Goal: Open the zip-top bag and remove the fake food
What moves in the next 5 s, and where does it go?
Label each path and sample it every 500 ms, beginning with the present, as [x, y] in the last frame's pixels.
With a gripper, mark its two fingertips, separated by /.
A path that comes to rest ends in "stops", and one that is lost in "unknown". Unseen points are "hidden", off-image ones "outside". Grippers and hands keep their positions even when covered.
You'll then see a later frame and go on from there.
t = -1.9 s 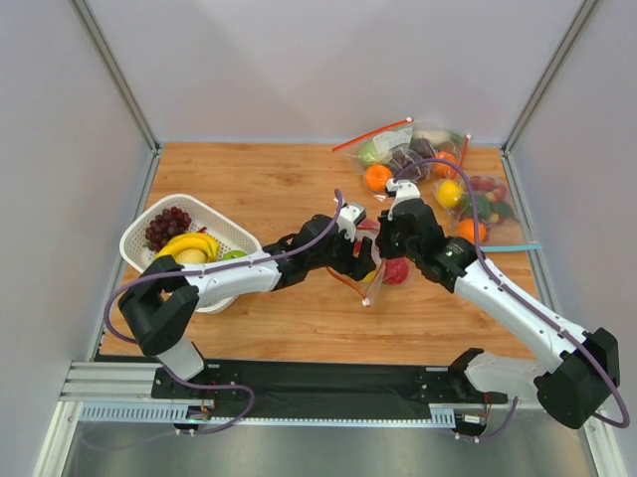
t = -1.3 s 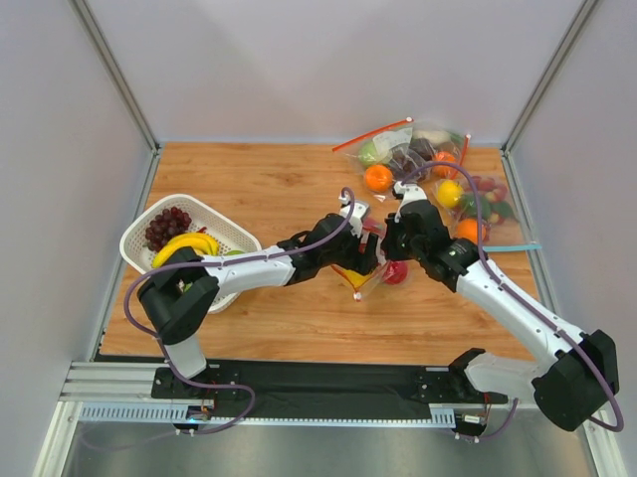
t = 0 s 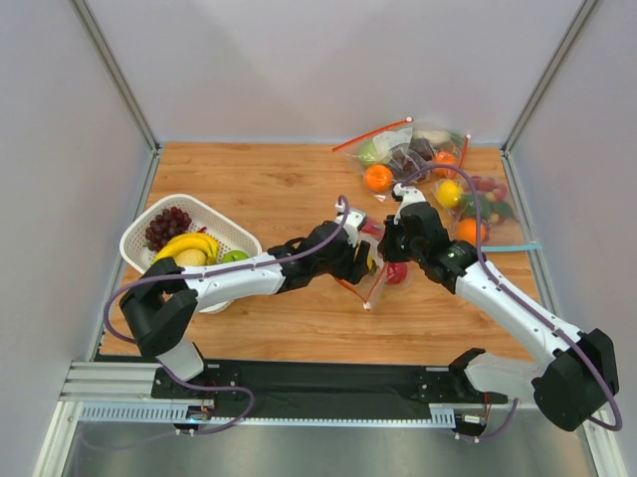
yellow lemon: [361, 263] [337, 260] [291, 246] [231, 235] hidden hidden hidden [231, 249] stops
pink and green dragon fruit: [368, 243] [368, 243] [368, 243] [368, 243] [368, 243] [368, 243] [368, 243] [369, 244] [374, 249] [378, 253] [379, 251]
robot's left gripper: [347, 259]/[367, 269] [341, 260]/[359, 271] [280, 249]/[299, 255] [214, 239]/[236, 234] [200, 246]/[228, 239] [194, 240]/[227, 233] [269, 235]/[297, 244] [349, 259]/[363, 268] [362, 268]/[376, 275] [362, 267]/[376, 274] [360, 271]/[374, 279]
robot's right gripper: [380, 247]/[380, 247] [380, 247]/[380, 247] [379, 246]/[379, 246] [379, 246]/[379, 246] [379, 247]/[379, 247] [379, 247]/[379, 247] [379, 247]/[379, 247] [380, 248]/[380, 248] [389, 244]/[389, 244] [394, 241]/[417, 241] [409, 249]/[430, 255]

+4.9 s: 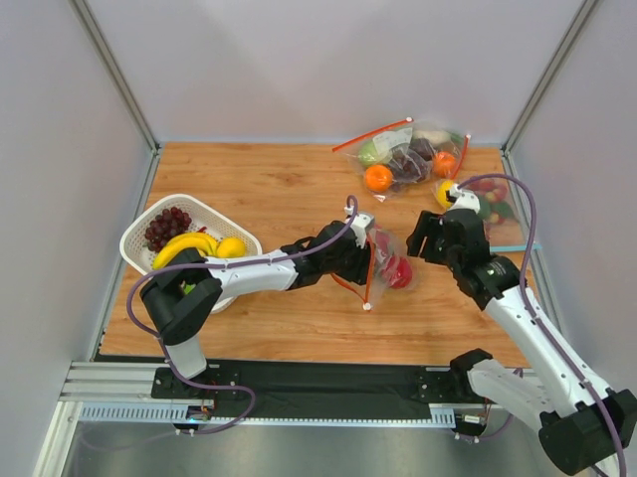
round red fruit: [398, 273] [398, 276] [396, 281] [390, 289] [393, 290] [394, 287] [394, 282] [394, 281] [392, 275] stops
pink and green dragon fruit: [380, 252] [379, 250] [381, 251] [389, 253] [388, 253] [387, 251] [386, 242] stops
robot's left gripper: [362, 267]/[376, 274] [366, 273]/[379, 281] [371, 274]/[384, 283] [375, 262]/[390, 271] [374, 260]/[390, 270] [372, 262]/[389, 271] [376, 265]/[393, 275] [372, 256]/[393, 267] [371, 256]/[388, 261] [383, 266]/[388, 267] [388, 270]/[388, 270]
robot's right gripper: [409, 240]/[432, 244] [400, 258]/[415, 263] [405, 262]/[405, 262] [410, 281]/[416, 282] [387, 290]/[411, 294] [383, 296]/[407, 299] [391, 291]/[391, 291] [390, 291]/[390, 291] [388, 290]/[394, 291] [383, 278]/[404, 279] [397, 269]/[418, 272]

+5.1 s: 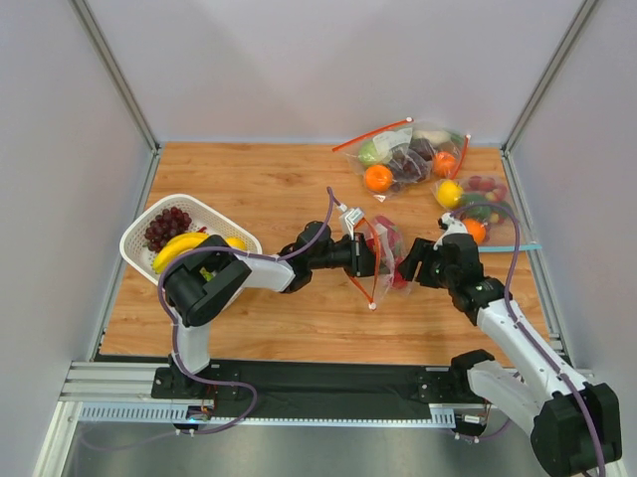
clear zip-top bag with orange zipper: [379, 260] [376, 265] [373, 264] [376, 266] [378, 269] [379, 269] [379, 269] [379, 270] [370, 277] stops
round red fruit: [397, 275] [391, 281] [382, 280] [383, 267] [381, 273] [379, 276] [378, 278] [377, 278] [364, 275] [345, 263] [283, 240]
pink and green dragon fruit: [384, 242] [382, 245] [379, 245] [385, 246] [388, 248] [388, 249] [388, 249] [388, 251] [375, 257] stops
robot's left gripper: [390, 270]/[390, 270] [385, 276]/[391, 279] [359, 262]/[377, 271] [358, 256]/[378, 263] [366, 266]/[387, 274] [371, 270]/[392, 279] [374, 270]/[396, 280] [375, 271]/[394, 280] [359, 264]/[379, 273] [346, 260]/[365, 271] [266, 227]/[286, 231]
robot's right gripper: [398, 267]/[419, 272] [389, 273]/[409, 279] [397, 276]/[397, 276] [400, 283]/[400, 283] [401, 285]/[401, 285] [398, 286]/[398, 286] [398, 286]/[398, 286] [398, 287]/[398, 287] [399, 289]/[399, 289] [401, 285]/[401, 285] [401, 283]/[401, 283]

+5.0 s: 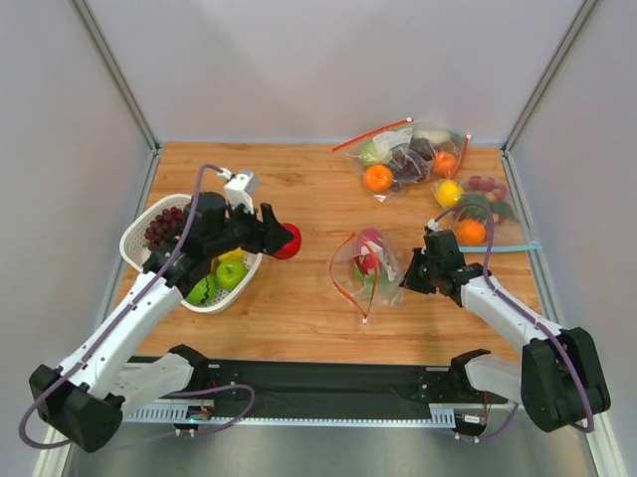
round red fruit: [285, 241] [211, 225] [195, 222] [198, 220] hidden [191, 218] stops
pink and green dragon fruit: [370, 256] [370, 256] [370, 256] [370, 256] [370, 256] [371, 256] [372, 256] [373, 257] [375, 255] [382, 251] [384, 253]
robot's left gripper: [273, 230]/[293, 235] [194, 220]/[217, 213] [179, 216]/[202, 209] [168, 216]/[200, 205] [265, 212]/[296, 221] [336, 263]/[349, 270] [358, 265]/[370, 269] [348, 268]/[360, 272] [350, 268]/[363, 272] [360, 263]/[366, 265] [361, 262]/[365, 264]

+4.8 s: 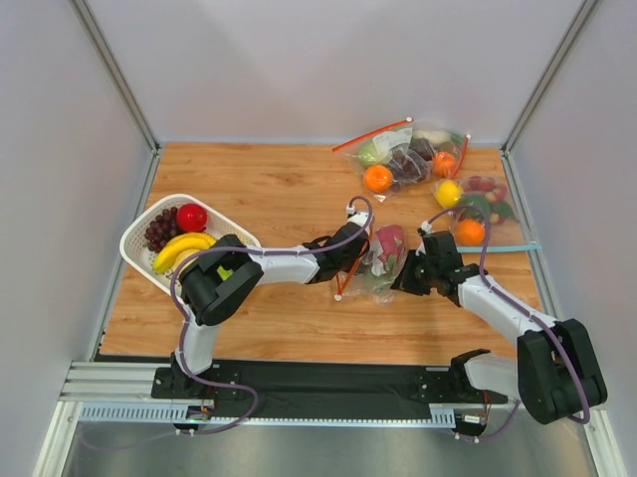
clear zip-top bag with orange zipper: [372, 265] [370, 264] [362, 270] [347, 270] [336, 271] [335, 271] [334, 266] [320, 278] [322, 283] [313, 270] [308, 264]
pink and green dragon fruit: [388, 250] [379, 255] [369, 263] [358, 259] [349, 256] [347, 255] [348, 254] [337, 271] [339, 281] [333, 267] [330, 259]
robot's left gripper: [363, 262]/[366, 263] [359, 261]/[363, 263] [354, 266]/[357, 268] [334, 266]/[338, 267] [326, 271]/[330, 272] [326, 271]/[329, 272] [327, 265]/[331, 267] [319, 267]/[323, 268] [323, 275]/[326, 277] [304, 257]/[305, 257] [305, 259]/[305, 259]
robot's right gripper: [392, 286]/[392, 286] [394, 282]/[394, 282] [392, 275]/[408, 279] [379, 254]/[399, 257] [365, 248]/[378, 255] [362, 255]/[364, 256] [371, 247]/[371, 247] [382, 241]/[382, 241] [358, 250]/[369, 248] [353, 255]/[366, 255] [330, 275]/[343, 276]

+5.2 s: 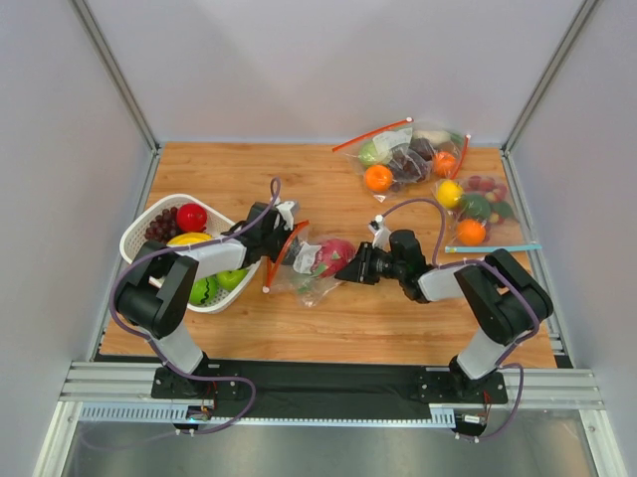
pink and green dragon fruit: [330, 258] [328, 244] [316, 254] [324, 254] stops
robot's left gripper: [305, 260]/[305, 260] [299, 250]/[299, 250] [297, 250]/[297, 250] [297, 262]/[297, 262] [296, 263]/[301, 263] [303, 254]/[312, 255] [293, 254]/[303, 257] [296, 254]/[305, 258] [302, 262]/[308, 264] [306, 256]/[306, 256] [307, 252]/[307, 252]
robot's right gripper: [336, 274]/[337, 274] [351, 261]/[351, 261] [361, 263]/[361, 263] [331, 279]/[341, 280] [330, 275]/[330, 275] [330, 275]/[330, 275] [330, 275]/[330, 275] [330, 275]/[330, 275] [330, 275]/[330, 275] [339, 273]/[339, 273] [350, 271]/[350, 271]

